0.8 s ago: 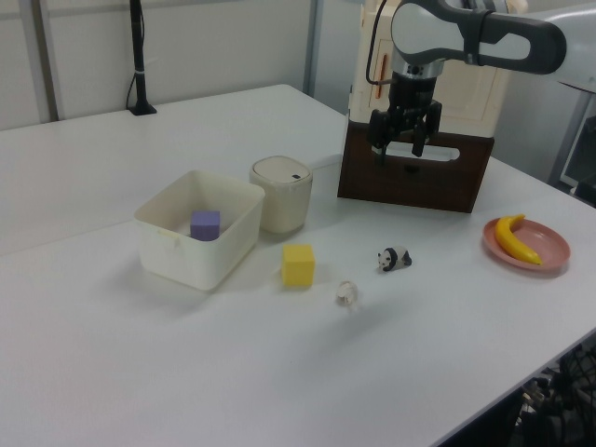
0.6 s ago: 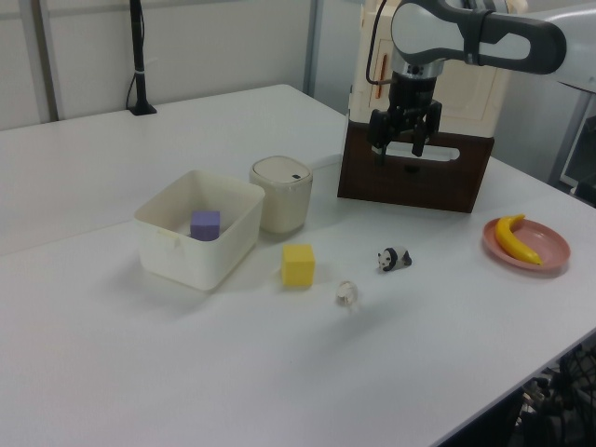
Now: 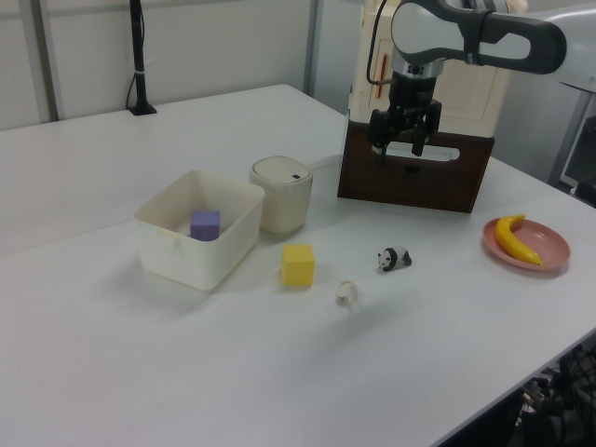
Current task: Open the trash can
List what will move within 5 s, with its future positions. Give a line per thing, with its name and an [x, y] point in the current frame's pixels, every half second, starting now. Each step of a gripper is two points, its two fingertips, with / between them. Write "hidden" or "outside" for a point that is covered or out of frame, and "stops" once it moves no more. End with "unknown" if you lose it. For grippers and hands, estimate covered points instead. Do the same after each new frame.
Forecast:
gripper: [415, 155]/[381, 164] [415, 155]/[381, 164] [413, 156]/[381, 165] [395, 166]/[384, 170] [390, 169]/[389, 169] [389, 170]/[389, 170] [382, 174]/[382, 174] [339, 155]/[339, 155] [307, 152]/[307, 152] [293, 171]/[292, 171] [290, 169]/[290, 169]

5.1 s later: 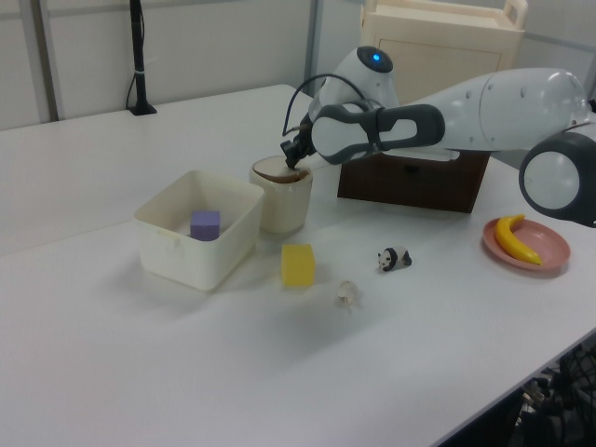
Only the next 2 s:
gripper: [290, 164]/[290, 165] [306, 138]/[306, 138] [353, 152]/[353, 153] [383, 163]/[379, 165] [402, 152]/[371, 162]

